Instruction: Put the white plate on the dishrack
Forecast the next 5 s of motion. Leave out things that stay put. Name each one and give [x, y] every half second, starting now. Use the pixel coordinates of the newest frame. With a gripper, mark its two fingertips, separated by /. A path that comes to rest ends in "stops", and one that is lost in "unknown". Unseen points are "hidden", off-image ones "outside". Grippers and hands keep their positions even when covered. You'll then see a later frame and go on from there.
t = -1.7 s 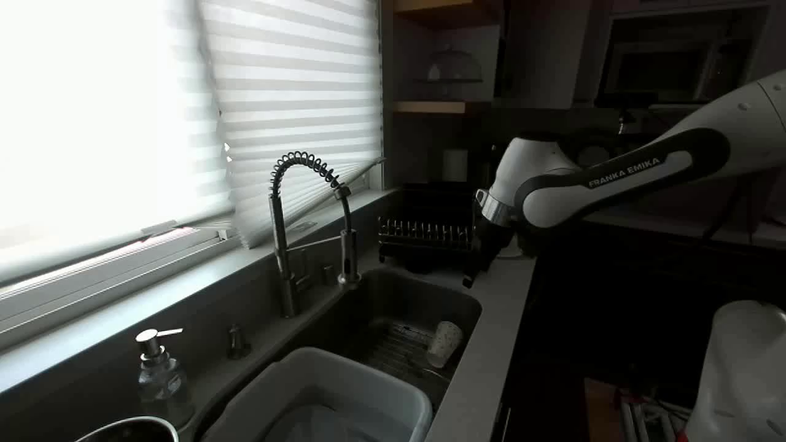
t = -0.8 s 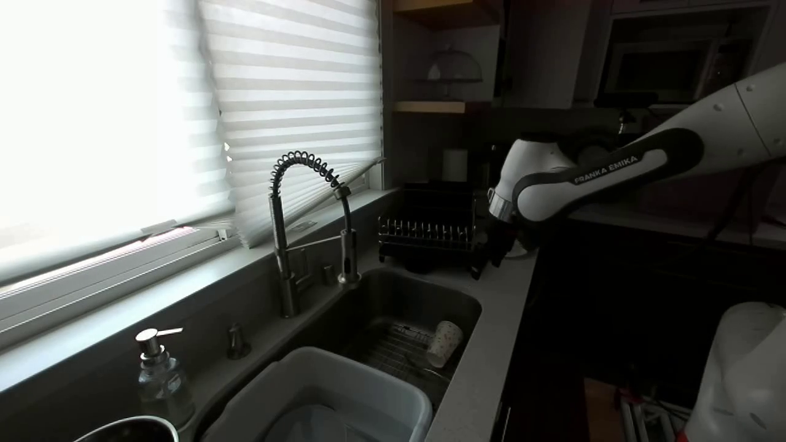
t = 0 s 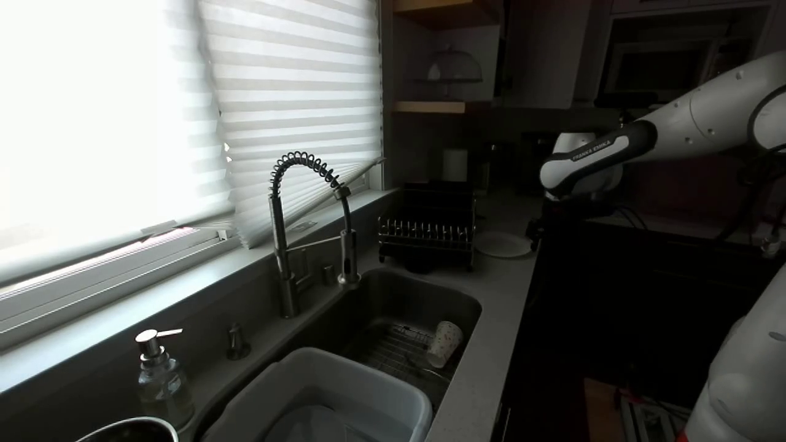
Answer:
gripper: [559, 246]/[535, 250] [569, 241]/[544, 244] [571, 240]/[546, 244] [574, 247]/[551, 248] [568, 250]/[546, 246] [556, 250]/[535, 243] [548, 253]/[527, 245] [538, 253]/[523, 246] [533, 254]/[524, 249] [537, 255]/[522, 248] [528, 253]/[526, 251]

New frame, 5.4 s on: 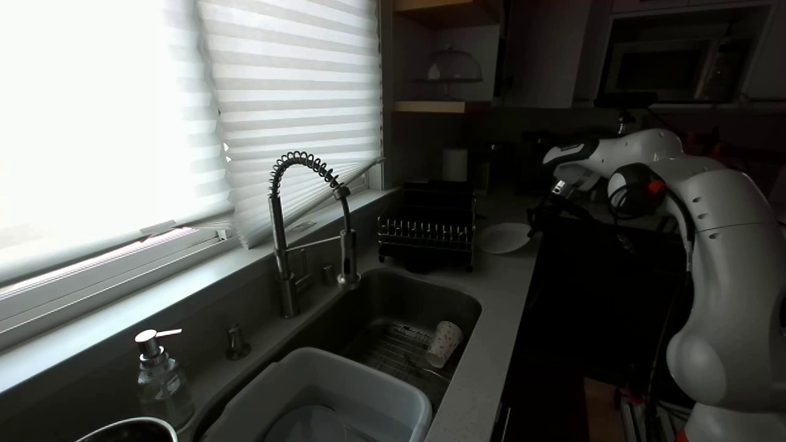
white plate: [504, 238] [516, 229] [511, 229] [504, 227] [498, 225] [495, 210] [492, 193] [489, 177] [474, 185] [467, 201] [464, 203]
gripper: [530, 239]/[530, 239] [541, 220]/[541, 219] [536, 221]/[536, 221] [523, 222]/[522, 222] [519, 211]/[519, 211] [519, 190]/[519, 190] [517, 183]/[516, 183] [512, 157]/[512, 157] [493, 167]/[492, 167] [483, 178]/[483, 178] [481, 180]/[481, 180]

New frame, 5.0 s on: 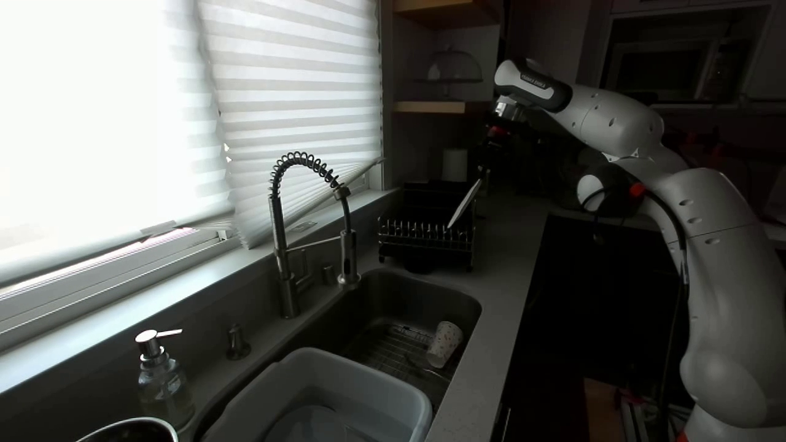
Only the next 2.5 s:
gripper: [481, 180]/[481, 180] [478, 186]/[477, 186] [483, 186]/[468, 181] [485, 182]/[461, 174] [485, 177]/[461, 168] [496, 155]/[471, 146]

